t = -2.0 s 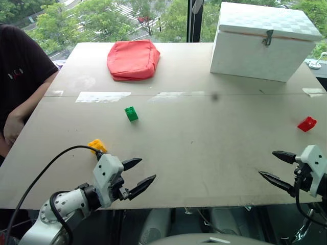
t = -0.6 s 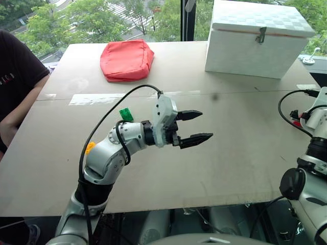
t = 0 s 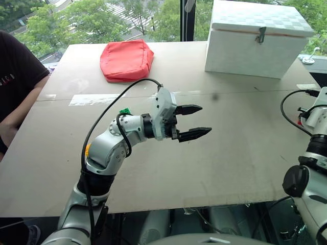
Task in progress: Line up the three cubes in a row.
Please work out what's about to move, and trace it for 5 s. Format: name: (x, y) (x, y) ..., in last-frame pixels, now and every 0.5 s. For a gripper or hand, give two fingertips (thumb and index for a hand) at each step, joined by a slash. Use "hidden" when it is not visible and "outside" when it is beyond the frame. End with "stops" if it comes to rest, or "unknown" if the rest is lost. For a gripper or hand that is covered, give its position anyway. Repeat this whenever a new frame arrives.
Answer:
red toy brick: (304, 121) (215, 111) (206, 124) (205, 128) (207, 128) stops
green toy brick: (126, 115) (121, 117) (124, 116) (125, 115) (127, 115) (131, 113) (130, 113) (132, 112) (147, 108) (166, 120) (173, 125)
left gripper: (203, 108)/(212, 129) (169, 118)/(181, 136) (157, 130)/(169, 149) (152, 135)/(163, 156) (130, 126)/(145, 138) (96, 110)/(118, 107) (119, 109)/(132, 107) (126, 110)/(137, 108) (144, 102)/(154, 109) (167, 114)/(171, 125) (175, 120)/(178, 131)
right gripper: (308, 116)/(299, 119) (221, 105)/(217, 116) (208, 117)/(209, 127) (207, 120)/(209, 130) (207, 114)/(207, 132) (206, 104)/(202, 133) (217, 106)/(209, 134) (222, 106)/(215, 135) (228, 114)/(221, 142) (240, 124)/(230, 153) (244, 126)/(232, 154)
human hand: (2, 141)/(7, 149) (0, 144)/(2, 152) (1, 143)/(5, 150) (1, 142)/(6, 150) (3, 140)/(8, 147) (7, 137)/(12, 144) (5, 138)/(10, 145) stops

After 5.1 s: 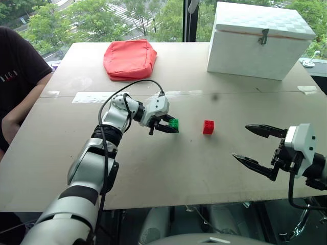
green toy brick: (174, 126) (179, 125) (179, 129) (179, 129) (181, 129) (180, 129) (181, 129) (179, 129) (179, 129) (179, 129) (176, 130)
yellow toy brick: hidden (96, 148) (95, 148) (95, 147) (98, 146) (98, 146) (116, 131) (149, 126) (151, 128) (153, 130) (150, 132)
left gripper: (176, 120)/(179, 132) (181, 119)/(183, 131) (157, 109)/(164, 124) (104, 114)/(124, 118) (87, 143)/(107, 138) (93, 142)/(107, 138) (113, 127)/(122, 126) (150, 118)/(154, 129) (153, 121)/(155, 132) (154, 120)/(156, 133) (142, 114)/(147, 133)
right gripper: (245, 127)/(232, 154) (245, 128)/(231, 156) (236, 125)/(224, 154) (218, 121)/(211, 152) (211, 122)/(208, 154) (216, 121)/(213, 153) (222, 124)/(216, 155) (233, 130)/(222, 160) (237, 132)/(224, 161) (241, 132)/(228, 161) (253, 138)/(239, 164)

